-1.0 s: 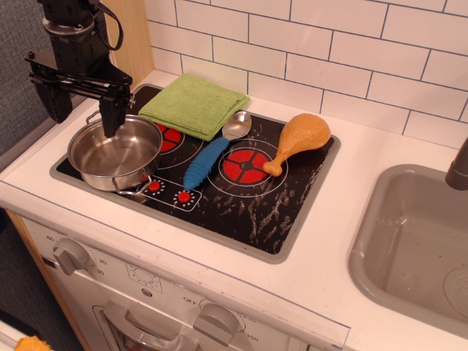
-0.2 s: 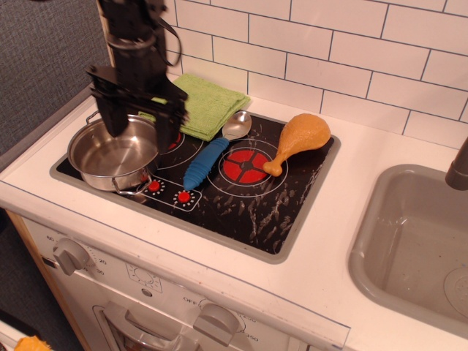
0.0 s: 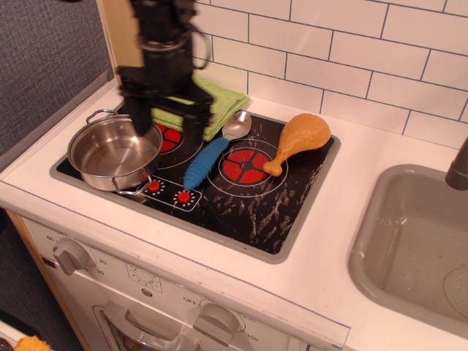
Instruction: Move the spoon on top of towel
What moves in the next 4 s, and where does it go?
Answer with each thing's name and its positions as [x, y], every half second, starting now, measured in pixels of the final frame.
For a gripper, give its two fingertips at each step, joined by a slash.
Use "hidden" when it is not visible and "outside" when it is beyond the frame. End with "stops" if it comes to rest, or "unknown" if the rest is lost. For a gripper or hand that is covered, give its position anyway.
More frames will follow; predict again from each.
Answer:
spoon with blue handle: [216, 149] [216, 149] [215, 148] [211, 147] [204, 121] [198, 98] [192, 81] [189, 96] [188, 107]
black robot gripper: [142, 135]/[192, 149] [174, 146]/[220, 162] [178, 157]/[218, 170] [183, 161]/[210, 170] [176, 137]/[201, 146] [170, 116]/[195, 123] [166, 100]/[191, 107] [161, 102]/[193, 110] [155, 93]/[200, 102]

